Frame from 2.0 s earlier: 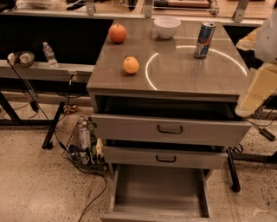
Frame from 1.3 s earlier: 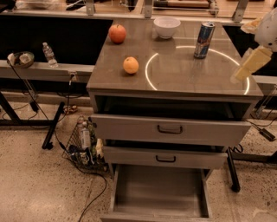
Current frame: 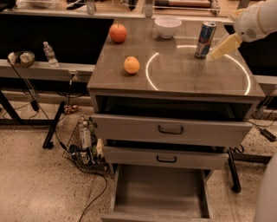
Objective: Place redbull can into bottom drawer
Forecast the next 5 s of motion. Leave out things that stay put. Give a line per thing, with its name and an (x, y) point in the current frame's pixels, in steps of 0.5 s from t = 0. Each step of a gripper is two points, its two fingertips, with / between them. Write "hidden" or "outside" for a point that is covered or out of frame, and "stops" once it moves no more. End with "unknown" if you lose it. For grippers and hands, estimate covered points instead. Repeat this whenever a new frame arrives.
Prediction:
Red Bull can: (204, 40) (204, 40) (204, 40) (204, 40) (204, 40) (204, 40) (201, 40) (200, 37) (211, 35) (233, 36) (245, 42)
robot gripper with yellow fingers: (209, 58)/(229, 16) (188, 47)/(212, 12) (185, 42)/(208, 14) (191, 41)/(210, 20) (197, 39)/(212, 26) (190, 45)/(206, 28) (186, 44)/(198, 31) (190, 38)/(197, 30) (202, 35)/(207, 29) (223, 36)/(228, 28) (234, 42)/(238, 33)

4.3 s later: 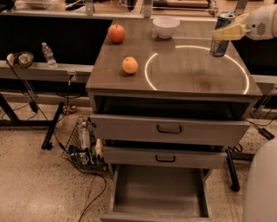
Red Bull can: (222, 35) (245, 40) (245, 46) (269, 56) hidden hidden (275, 111) (267, 136) (251, 159) (246, 164) (232, 169)
robot gripper with yellow fingers: (213, 34)/(218, 27) (233, 40)/(238, 31) (234, 46)/(238, 37) (249, 47)/(254, 38) outside outside (273, 114)/(274, 100) (259, 138)/(262, 126) (240, 161)/(245, 150) (236, 166)/(241, 154) (222, 172)/(228, 160)

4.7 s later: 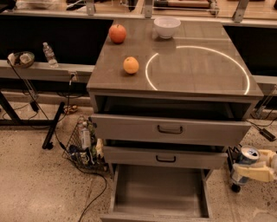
Red Bull can: (244, 166) (226, 171) (207, 177) (194, 182) (190, 186) (186, 189) (180, 190) (175, 190) (173, 188) stops
robot gripper with yellow fingers: (234, 167)/(239, 156) (216, 174)/(222, 162) (199, 180)/(205, 169) (186, 186)/(192, 175) (183, 190)/(189, 179) (179, 193)/(185, 182) (173, 193)/(179, 183) (169, 193)/(174, 183) (167, 191)/(172, 182) (166, 192)/(172, 180) (167, 195)/(176, 177)

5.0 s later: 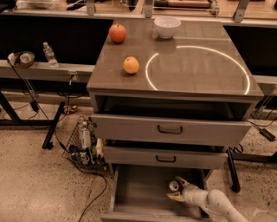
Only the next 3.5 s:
Red Bull can: (173, 188) (176, 189) (178, 189) stops
robot gripper with yellow fingers: (167, 195)/(176, 177) (171, 197)/(184, 174) (174, 199)/(193, 170) (183, 192)/(202, 167) (190, 185)/(204, 167) (203, 184)/(207, 176) (213, 185)/(214, 181) (218, 186)/(219, 182)

